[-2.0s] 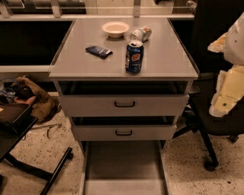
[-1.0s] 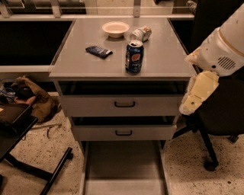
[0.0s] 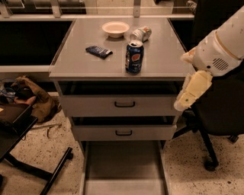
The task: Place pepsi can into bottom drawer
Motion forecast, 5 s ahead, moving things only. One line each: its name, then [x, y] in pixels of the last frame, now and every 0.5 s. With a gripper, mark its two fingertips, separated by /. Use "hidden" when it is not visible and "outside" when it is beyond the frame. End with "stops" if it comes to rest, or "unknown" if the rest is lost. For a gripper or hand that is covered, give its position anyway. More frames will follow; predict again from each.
robot gripper with yellow fingers: [178, 107]/[181, 58] [171, 105]/[176, 59] [171, 97]/[181, 53] [169, 88]/[187, 48] [165, 85]/[188, 47] [155, 85]/[176, 49] [139, 86]/[159, 51] [135, 85]/[155, 51] [130, 81]/[149, 46] [127, 75]/[144, 40] [125, 73]/[142, 39]

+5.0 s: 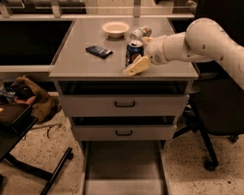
blue pepsi can: [135, 57] [135, 57] [133, 57] [132, 58] [135, 62] [139, 75] [146, 96] [144, 99] [139, 109] [134, 120] [133, 123]
robot gripper with yellow fingers: [125, 73]/[142, 39] [123, 70]/[140, 41] [124, 67]/[136, 44] [125, 64]/[134, 47] [127, 70]/[137, 50] [130, 82]/[142, 61] [135, 104]/[148, 83] [133, 106]/[146, 87] [128, 116]/[141, 98] [124, 125]/[137, 109] [123, 128]/[136, 113]

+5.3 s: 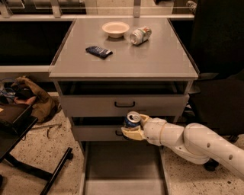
blue pepsi can: [132, 125] [119, 143] [110, 158] [114, 158] [116, 158] [114, 160] [113, 161] [114, 161] [116, 161] [119, 159] [119, 160]
robot gripper with yellow fingers: [122, 130]/[136, 116] [109, 147]/[123, 133] [100, 162]/[112, 148] [105, 161]/[117, 149] [107, 160]/[119, 149] [107, 164]/[117, 152] [106, 166]/[116, 155] [108, 166]/[118, 155] [109, 166]/[120, 155] [112, 162]/[123, 154] [112, 163]/[123, 156]

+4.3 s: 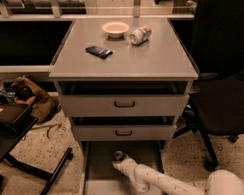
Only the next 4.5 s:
robot gripper with yellow fingers: [112, 162]/[123, 153] [112, 163]/[123, 155] [112, 163]/[123, 156] [112, 163]/[123, 156] [112, 164]/[123, 156] [112, 164]/[123, 157] [111, 164]/[122, 157] [111, 164]/[122, 157] [108, 167]/[127, 156] [106, 171]/[131, 155]

